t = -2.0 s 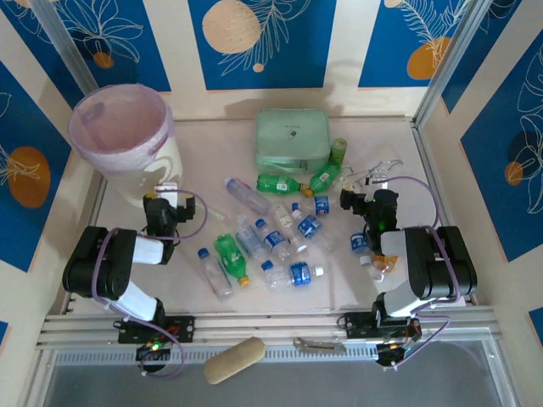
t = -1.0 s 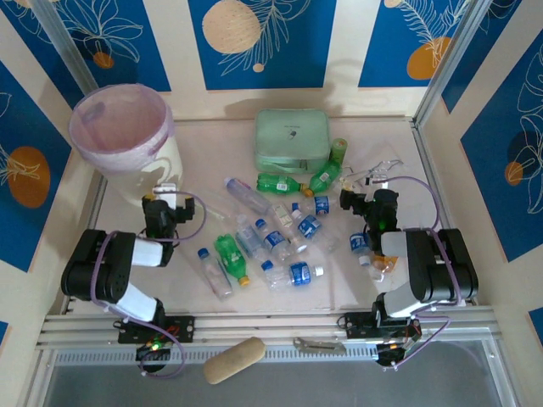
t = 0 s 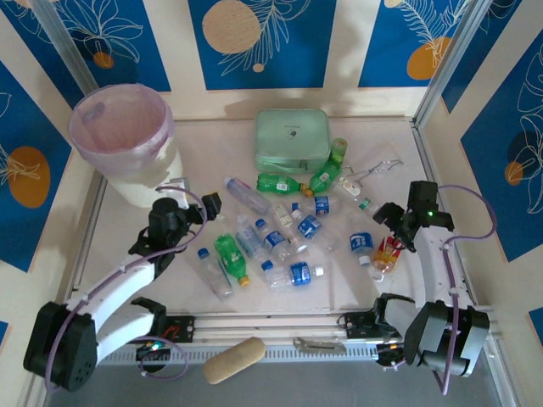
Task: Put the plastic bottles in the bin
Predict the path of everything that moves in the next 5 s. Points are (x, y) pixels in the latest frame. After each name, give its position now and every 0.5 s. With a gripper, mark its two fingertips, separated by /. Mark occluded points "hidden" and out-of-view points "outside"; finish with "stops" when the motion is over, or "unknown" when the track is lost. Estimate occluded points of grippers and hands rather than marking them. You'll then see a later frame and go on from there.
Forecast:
orange bottle with red label: (386, 256) (386, 256) (384, 254) (376, 235) (354, 207) (322, 197) (290, 188) (271, 186) (231, 160) (148, 89) (116, 112)
robot's left gripper: (188, 195)/(215, 193) (208, 192)/(233, 191) (205, 188)/(230, 188) (202, 189)/(228, 188) (233, 186)/(254, 188) (262, 188)/(279, 197) (277, 193)/(290, 200) (278, 192)/(287, 197) (237, 174)/(250, 177) (146, 98)/(164, 97) (112, 111)/(129, 107)
robot's right gripper: (382, 220)/(405, 238) (380, 235)/(402, 253) (377, 242)/(395, 257) (382, 233)/(395, 243) (337, 171)/(350, 179) (280, 172)/(294, 177) (273, 173)/(286, 179) (275, 171)/(292, 180) (313, 165)/(327, 179) (316, 175)/(329, 189) (318, 176)/(332, 191)

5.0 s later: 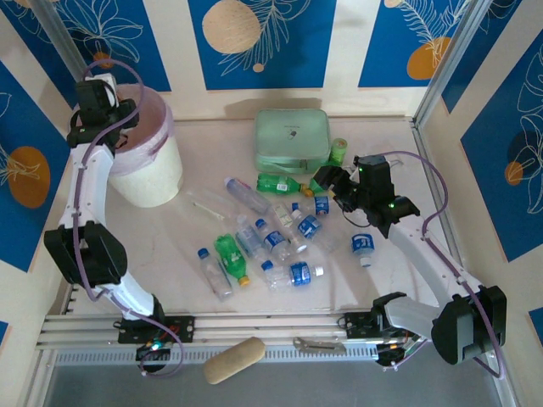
orange bottle with red label: (116, 112) (121, 131) (131, 158) stops
clear bottle with blue cap: (216, 275) (216, 275) (216, 275) (216, 275) (216, 275) (213, 275) (209, 276) (206, 259) (200, 198) (168, 131) (125, 111)
robot's left gripper: (112, 111)/(128, 108) (107, 122)/(137, 115) (100, 110)/(136, 103) (152, 187)/(183, 181) (189, 251)/(218, 244) (198, 275)/(229, 270) (198, 277)/(220, 273) (199, 266)/(212, 265) (199, 190)/(212, 190) (162, 108)/(177, 109) (102, 96)/(117, 93)
robot's right gripper: (318, 176)/(332, 191) (318, 177)/(332, 191) (314, 179)/(329, 193) (305, 181)/(325, 198) (303, 184)/(323, 200) (304, 184)/(325, 201) (307, 184)/(328, 201) stops

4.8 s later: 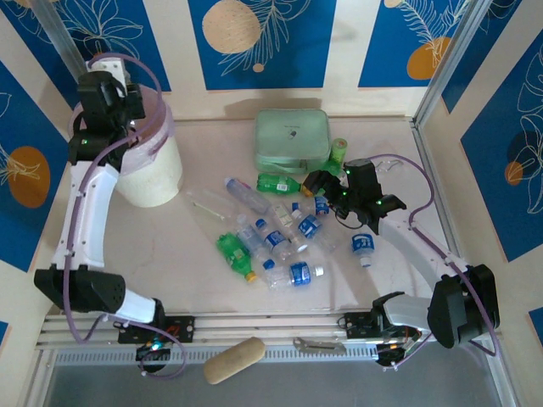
clear bottle with blue cap: (128, 108) (118, 117) hidden hidden hidden hidden hidden hidden hidden hidden hidden
blue-label bottle with white cap: (362, 239) (362, 239) (362, 239) (362, 239) (362, 239) (362, 239) (362, 239) (357, 239) (346, 221) (318, 201) (305, 199)
robot's left gripper: (114, 90)/(130, 88) (102, 109)/(116, 106) (107, 121)/(130, 115) (108, 107)/(137, 98) (177, 132)/(207, 132) (244, 188)/(267, 190) (246, 193)/(269, 194) (241, 191)/(266, 191) (246, 189)/(271, 189) (277, 194)/(295, 200) (293, 205)/(309, 214)
robot's right gripper: (308, 183)/(329, 200) (312, 183)/(332, 200) (314, 184)/(334, 201) (312, 186)/(333, 203) (332, 193)/(358, 207) (350, 208)/(378, 220) (348, 221)/(371, 227) (347, 227)/(364, 230) (345, 208)/(361, 212) (311, 177)/(325, 184) (296, 177)/(309, 184)

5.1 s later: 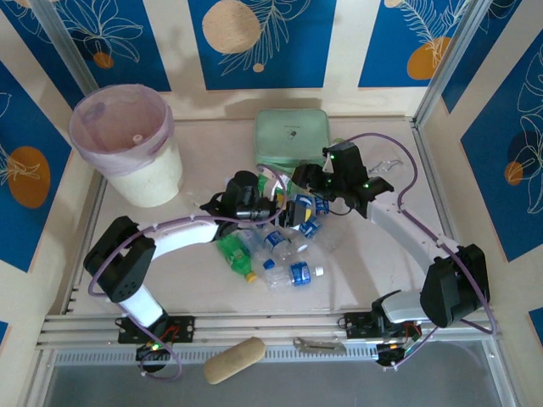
blue-label bottle with white cap: (304, 199) (302, 198) (275, 184) (215, 146) (132, 92) (129, 114) (126, 137) hidden hidden hidden hidden
robot's left gripper: (294, 204)/(309, 212) (299, 201)/(309, 206) (284, 194)/(296, 197) (221, 132)/(238, 136) (127, 102)/(149, 99) (106, 118)/(126, 111) (100, 115)/(132, 103) (143, 124)/(177, 119) (180, 193)/(211, 183) (195, 212)/(221, 196) (208, 204)/(231, 187)
robot's right gripper: (295, 178)/(308, 184) (293, 177)/(306, 184) (307, 167)/(324, 180) (320, 172)/(336, 187) (312, 177)/(328, 191) (311, 180)/(329, 193) (303, 179)/(322, 191) (290, 183)/(312, 193) (290, 183)/(315, 192) (290, 185)/(315, 193) (297, 190)/(322, 197)

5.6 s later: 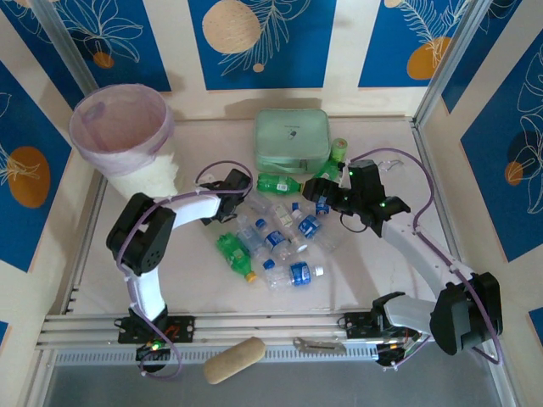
clear unlabelled square bottle: (222, 201) (214, 164) (205, 126) (197, 89) (113, 82) (110, 103) hidden hidden hidden hidden hidden
robot's left gripper: (206, 212)/(228, 197) (211, 206)/(225, 198) (210, 166)/(226, 163) (188, 92)/(208, 96) (105, 87)/(126, 84) (102, 112)/(120, 107) (99, 113)/(131, 103) (127, 110)/(162, 103) (192, 201)/(223, 197) (211, 251)/(243, 249) (216, 258)/(247, 255)
robot's right gripper: (307, 190)/(331, 198) (307, 190)/(331, 198) (302, 188)/(325, 196) (292, 188)/(315, 195) (288, 186)/(312, 192) (288, 187)/(312, 194) (286, 185)/(310, 191) (285, 185)/(309, 192) (290, 187)/(314, 195) (293, 189)/(317, 199) (295, 187)/(319, 196)

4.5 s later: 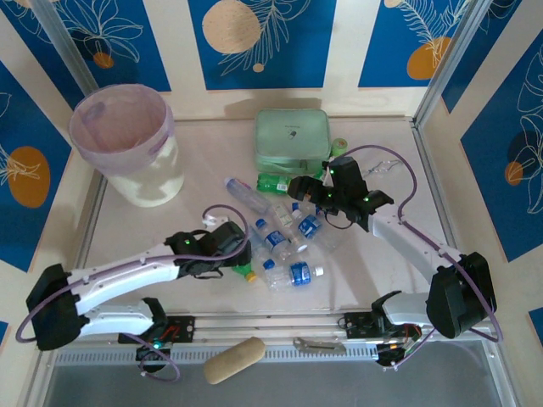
green bottle with yellow cap: (236, 256) (234, 257) (232, 257) (231, 254) (215, 202) (172, 137) (129, 100) (120, 114) (126, 129) hidden hidden
robot's left gripper: (211, 251)/(243, 249) (216, 258)/(247, 255) (223, 258)/(244, 255) (223, 254)/(242, 252) (204, 201)/(224, 200) (173, 117)/(195, 118) (114, 101)/(135, 97) (106, 110)/(126, 104) (100, 113)/(132, 102) (132, 115)/(165, 107) (228, 181)/(252, 188)
robot's right gripper: (293, 189)/(317, 199) (295, 187)/(319, 196) (296, 187)/(319, 196) (296, 187)/(320, 196) (295, 186)/(318, 196) (295, 186)/(318, 196) (298, 184)/(321, 195) (299, 185)/(322, 195) (299, 185)/(322, 195) (299, 186)/(322, 197) (309, 196)/(332, 210)

